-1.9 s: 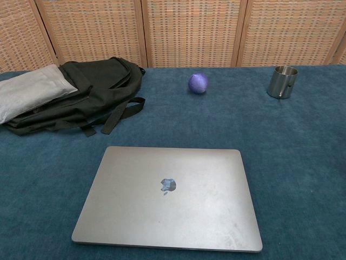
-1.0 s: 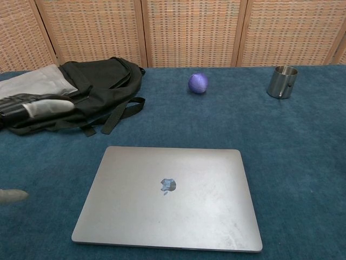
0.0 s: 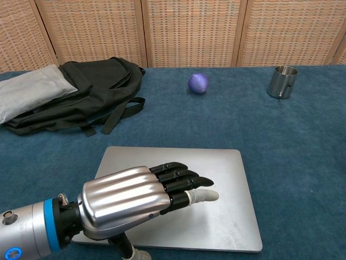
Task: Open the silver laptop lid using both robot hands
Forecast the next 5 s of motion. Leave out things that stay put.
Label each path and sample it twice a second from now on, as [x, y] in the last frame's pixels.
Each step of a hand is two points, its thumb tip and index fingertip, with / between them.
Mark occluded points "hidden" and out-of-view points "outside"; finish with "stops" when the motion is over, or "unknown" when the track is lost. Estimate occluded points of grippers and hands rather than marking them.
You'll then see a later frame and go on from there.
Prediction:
silver laptop: [169, 197] [170, 196] [174, 187] [178, 172] [182, 150] [189, 141] [189, 136] [186, 133] [185, 131] [184, 128] [182, 124]
left robot hand: [149, 257]/[218, 196] [159, 250]/[221, 189] [167, 232]/[219, 183] [167, 200]/[211, 163] [163, 162]/[196, 125] [174, 146]/[205, 110] [180, 126]/[209, 89] [180, 105]/[208, 67] [178, 96]/[205, 59] [168, 91]/[193, 54] [151, 83]/[175, 46]
right robot hand: outside outside outside outside outside outside [345, 140]/[310, 121] [300, 170]/[258, 158] [263, 169]/[227, 163] [249, 165]/[219, 163] [251, 165]/[222, 163]

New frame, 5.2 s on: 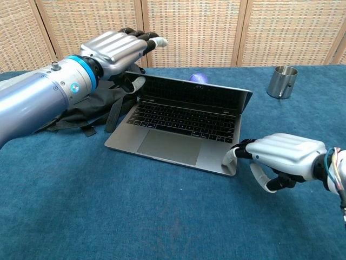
silver laptop: [181, 122] [182, 116] [183, 110] [184, 106] [185, 103] [185, 101] stops
left robot hand: [144, 79]/[167, 43] [139, 68]/[161, 32] [139, 57]/[159, 22] [140, 44]/[156, 10] [138, 35]/[152, 2] [137, 30]/[150, 0] [138, 27]/[151, 0] [139, 28]/[152, 0] [139, 27]/[152, 0] [139, 23]/[152, 0] [109, 0]/[122, 0]
right robot hand: [252, 165]/[223, 163] [250, 166]/[221, 164] [246, 168]/[218, 166] [244, 169]/[216, 167] [243, 168]/[215, 166] [240, 168]/[212, 165] [239, 163]/[212, 161] [242, 162]/[215, 160] [245, 162]/[219, 161] [244, 157]/[216, 154] [277, 114]/[241, 110]

